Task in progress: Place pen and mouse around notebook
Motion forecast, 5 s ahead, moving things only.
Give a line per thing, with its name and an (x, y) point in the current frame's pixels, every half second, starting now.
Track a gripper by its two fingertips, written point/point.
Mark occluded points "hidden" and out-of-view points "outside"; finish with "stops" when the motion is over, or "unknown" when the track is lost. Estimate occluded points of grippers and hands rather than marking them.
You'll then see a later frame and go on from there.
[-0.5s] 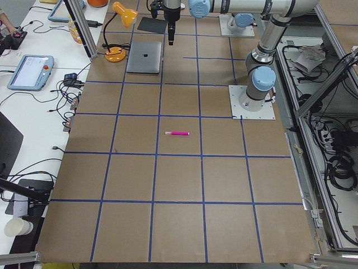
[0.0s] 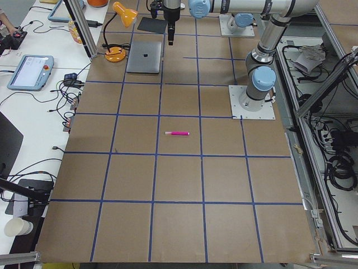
pink pen: (177, 133) (177, 133) (177, 133) (177, 133) (177, 133) (177, 133) (177, 133) (177, 134) (177, 125) (177, 102) (177, 75)
white computer mouse: (178, 6) (178, 6) (178, 6) (178, 6) (178, 6) (178, 6) (178, 6) (178, 6) (178, 5) (174, 3) (167, 3)
right gripper: (171, 45)/(171, 41) (171, 51)/(171, 47) (172, 59)/(172, 54) (176, 88)/(176, 82) (179, 113)/(179, 107) (178, 125)/(178, 118) (177, 137)/(177, 130) (178, 138)/(178, 134) (179, 129)/(179, 125) (180, 104)/(179, 102) (180, 75)/(178, 74)
left gripper: outside outside outside outside outside outside (177, 8)/(177, 3) (176, 8)/(176, 3) (177, 8)/(177, 3) (173, 6)/(173, 1) (165, 7)/(166, 2)

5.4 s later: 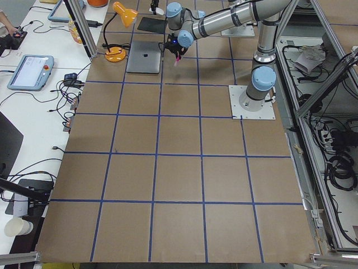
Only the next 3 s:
white computer mouse: (157, 11) (154, 15) (151, 20) (149, 23) stops
right gripper: (180, 59)/(177, 58) (178, 58)/(175, 58) (176, 58)/(174, 58) (176, 55)/(173, 55) (178, 47)/(173, 45) (178, 42)/(174, 38) (175, 41)/(175, 36)
left gripper: (154, 14)/(156, 9) (152, 18)/(153, 13) (149, 22)/(150, 17) (147, 25)/(148, 20) outside outside outside

